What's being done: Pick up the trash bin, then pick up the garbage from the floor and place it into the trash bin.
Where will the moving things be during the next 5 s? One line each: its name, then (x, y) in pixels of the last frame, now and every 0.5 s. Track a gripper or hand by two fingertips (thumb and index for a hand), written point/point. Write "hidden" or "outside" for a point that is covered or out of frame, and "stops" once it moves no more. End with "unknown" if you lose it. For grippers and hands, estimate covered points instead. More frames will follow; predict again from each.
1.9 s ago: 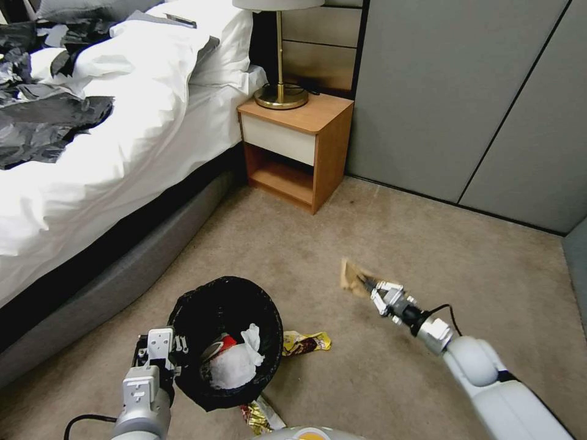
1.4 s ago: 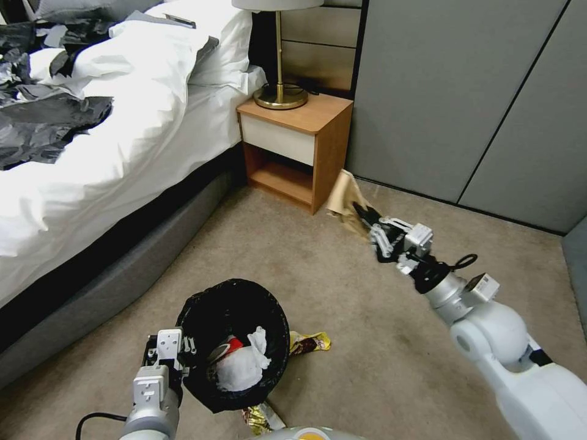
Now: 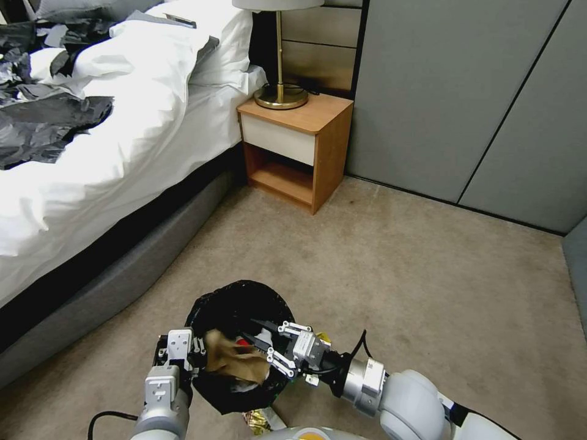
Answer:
black lined trash bin: (240, 347) (244, 348) (237, 346) (214, 337) (204, 336) (209, 334) (210, 335) (212, 337) (213, 340) stops
brown paper bag: (236, 358) (238, 362) (234, 360) (210, 352) (203, 352) (207, 348) (209, 350) (210, 353) stops
robot's left gripper: (195, 322)/(195, 322) (198, 324)/(199, 324) (189, 323)/(190, 323) (165, 317)/(165, 317) (153, 317)/(154, 317) (160, 315)/(160, 315) (161, 317)/(161, 317) (163, 320)/(163, 320) (163, 323)/(164, 323) (163, 322)/(164, 322) (169, 321)/(169, 321)
robot's right gripper: (253, 325)/(248, 335) (263, 300)/(241, 340) (311, 227)/(272, 273) (398, 236)/(353, 265) (390, 234)/(352, 263) (316, 263)/(296, 301) (308, 316)/(302, 355) (317, 325)/(311, 361) (310, 320)/(304, 355) (304, 337)/(300, 357) (299, 349)/(299, 350)

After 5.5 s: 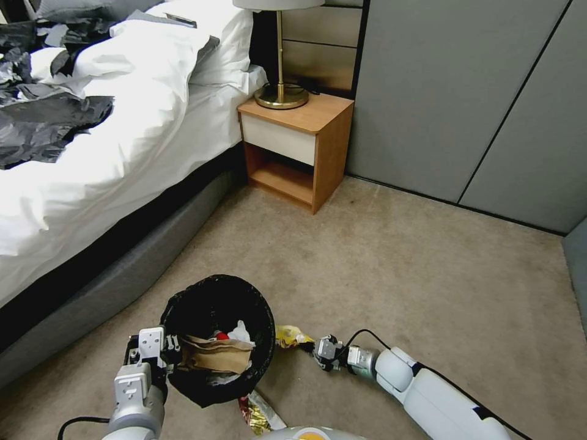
yellow snack wrapper: (295, 338) (275, 256) (245, 225) (221, 304) (229, 316) (245, 332) (240, 334) (236, 330) (236, 328) (234, 327) (230, 326)
long gold and silver wrapper: (260, 414) (260, 414) (260, 414) (260, 414) (260, 414) (260, 414) (260, 414) (260, 414) (262, 413) (277, 408) (299, 400)
robot's left gripper: (169, 321)/(169, 321) (167, 322)/(167, 322) (175, 322)/(175, 322) (182, 322)/(182, 322) (182, 320)/(182, 320) (181, 320)/(181, 320) (180, 322)/(181, 322) (171, 322)/(171, 322) (174, 318)/(174, 318) (174, 316)/(174, 316) (166, 316)/(166, 316)
robot's right gripper: (300, 346)/(300, 346) (282, 263)/(282, 263) (256, 248)/(256, 248) (231, 318)/(231, 319) (243, 324)/(238, 332) (253, 311)/(234, 349) (278, 260)/(245, 309) (403, 198)/(352, 219) (407, 228)/(360, 242) (393, 234)/(348, 253) (385, 236)/(341, 255)

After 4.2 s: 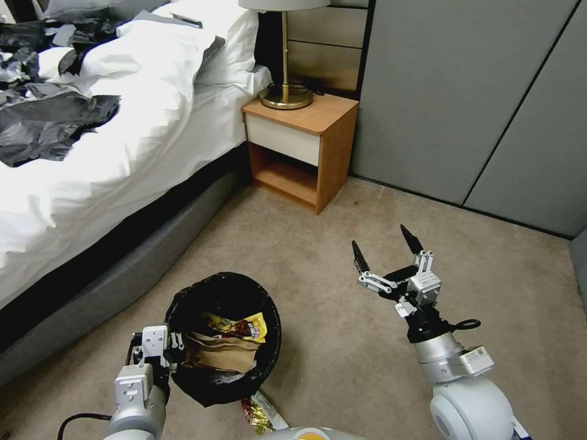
black lined trash bin: (223, 339) (218, 338) (215, 337) (215, 337) (215, 336) (214, 336) (208, 333) (202, 334) (203, 336) (205, 338) (207, 339)
brown paper bag: (220, 353) (216, 352) (213, 351) (213, 350) (213, 350) (212, 349) (205, 347) (199, 347) (199, 349) (202, 352) (205, 353)
yellow snack wrapper: (237, 327) (233, 326) (229, 325) (229, 324) (230, 324) (228, 324) (223, 320) (218, 320) (218, 322) (221, 324) (223, 325)
long gold and silver wrapper: (263, 413) (286, 405) (309, 399) (331, 397) (333, 383) (330, 339) stops
small clear and white wrapper: hidden hidden hidden (252, 432) (255, 413) (260, 362) stops
human hand on the right: outside outside outside outside outside outside (34, 8)/(44, 8) (15, 21)/(21, 19) outside outside outside
robot's left gripper: (174, 318)/(174, 318) (171, 316)/(172, 316) (166, 316)/(166, 316) (165, 316)/(166, 316) (166, 316)/(166, 316) (164, 316)/(164, 316) (160, 314)/(160, 313) (151, 315)/(151, 315) (149, 316)/(150, 316) (155, 318)/(155, 318) (155, 320)/(155, 320)
robot's right gripper: (401, 228)/(354, 244) (388, 237)/(343, 256) (385, 236)/(340, 255) (391, 236)/(347, 253) (392, 237)/(348, 254) (395, 233)/(351, 249) (394, 230)/(351, 247) (358, 272)/(326, 287) (344, 306)/(317, 324) (344, 317)/(321, 338) (327, 327)/(311, 340)

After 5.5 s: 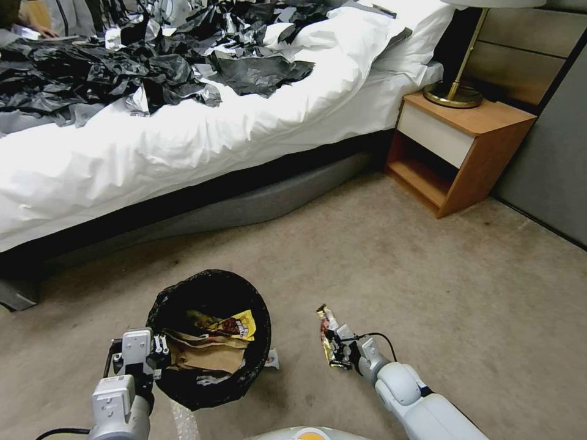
long gold and silver wrapper: (334, 337) (339, 332) (338, 323) (338, 323) (338, 323) (338, 323) (338, 323) (339, 322) (340, 321) (338, 319) (337, 307)
human hand on the right: (46, 35)/(56, 36) (61, 33)/(69, 33) (91, 34)/(101, 34) (111, 28)/(120, 25) (124, 22)/(133, 19) outside outside outside outside outside (34, 32)/(43, 32)
robot's left gripper: (158, 319)/(158, 319) (159, 318)/(159, 318) (165, 316)/(165, 316) (174, 319)/(174, 319) (172, 318)/(172, 318) stops
robot's right gripper: (327, 331)/(323, 335) (334, 327)/(334, 327) (332, 277)/(331, 277) (300, 261)/(300, 261) (316, 279)/(316, 279) (332, 279)/(317, 290) (336, 299)/(312, 317) (347, 313)/(323, 330) (349, 316)/(330, 330) (343, 318)/(331, 326) (342, 313)/(341, 314)

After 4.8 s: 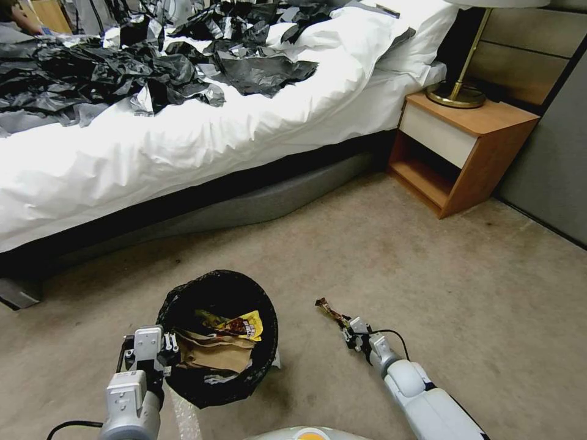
long gold and silver wrapper: (338, 318) (336, 290) (298, 291) (260, 292) (231, 293) (235, 324) (235, 334) (234, 337) (229, 336) (225, 333) (222, 331)
small clear and white wrapper: (260, 358) (260, 358) hidden hidden hidden hidden hidden (260, 358) (260, 358) (269, 357) (292, 355)
human hand on the left: outside (25, 26)/(28, 32) outside outside outside (37, 25)/(44, 32) (81, 27)/(82, 36) (84, 14)/(89, 24) (73, 13)/(79, 21) (75, 18)/(83, 24) (117, 13)/(123, 19)
human hand on the right: (34, 32)/(43, 32) outside outside outside (93, 34)/(102, 31) (83, 29)/(92, 25) (80, 25)/(89, 21) (79, 21)/(87, 19) (67, 16)/(75, 14) (69, 16)/(78, 14) (108, 10)/(116, 9)
robot's left gripper: (168, 317)/(168, 317) (168, 317)/(169, 317) (171, 318)/(172, 318) (175, 317)/(175, 317) (177, 317)/(177, 317) (180, 316)/(180, 316) (178, 316)/(178, 316) (174, 321)/(174, 321) (168, 319)/(168, 319) (164, 316)/(164, 316) (158, 316)/(158, 316)
robot's right gripper: (343, 318)/(337, 322) (334, 287)/(333, 287) (294, 238)/(294, 238) (239, 279)/(239, 279) (231, 300)/(228, 303) (243, 296)/(226, 321) (250, 288)/(223, 329) (291, 212)/(251, 248) (362, 232)/(321, 252) (364, 247)/(326, 263) (365, 248)/(328, 263)

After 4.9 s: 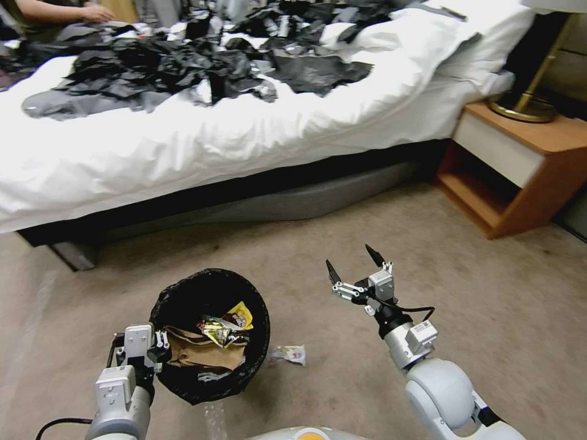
black lined trash bin: (210, 335) (208, 336) (208, 337) (211, 338) (213, 340) (212, 341) (212, 341) (212, 340) (215, 339) (221, 339) (232, 340)
brown paper bag: (205, 349) (204, 349) (203, 349) (207, 351) (208, 353) (208, 354) (208, 353) (208, 352) (211, 351) (216, 352) (227, 354)
yellow snack wrapper: (228, 318) (227, 318) (227, 318) (230, 320) (232, 322) (232, 322) (231, 322) (231, 321) (234, 321) (239, 322) (250, 323)
long gold and silver wrapper: (222, 331) (220, 331) (220, 331) (223, 332) (224, 335) (224, 335) (224, 335) (224, 334) (227, 333) (233, 334) (243, 335)
small clear and white wrapper: (287, 355) (312, 356) (332, 358) (332, 358) (332, 358) (332, 357) (331, 355) (335, 352) (331, 316) (296, 258) (257, 282)
human hand on the left: (106, 13)/(113, 18) (160, 14)/(165, 20) (201, 17)/(205, 23) (190, 25)/(192, 31) (175, 30)/(175, 37) (175, 31)/(175, 38) (179, 32)/(179, 38) (179, 27)/(179, 34) (173, 13)/(175, 19) outside (210, 9)/(215, 14)
human hand on the right: (94, 9)/(102, 8) (166, 12)/(175, 12) (223, 14)/(232, 14) (213, 13)/(222, 14) (195, 14)/(202, 15) (199, 16)/(205, 15) (208, 17)/(214, 15) (213, 18)/(220, 16) (212, 18)/(220, 18) stops
robot's left gripper: (159, 316)/(159, 316) (157, 316)/(157, 316) (157, 317)/(157, 317) (161, 317)/(161, 317) (161, 320)/(162, 320) (166, 321)/(166, 321) (162, 321)/(162, 321) (162, 318)/(162, 318) (164, 318)/(164, 318) (173, 318)/(173, 318) (186, 318)/(186, 318)
robot's right gripper: (366, 247)/(328, 262) (363, 253)/(326, 270) (356, 269)/(326, 294) (352, 313)/(330, 343) (342, 330)/(324, 361) (334, 337)/(317, 366) (331, 347)/(320, 366) (331, 351)/(330, 352) (331, 337)/(331, 337) (285, 254)/(284, 254) (236, 293)/(235, 293)

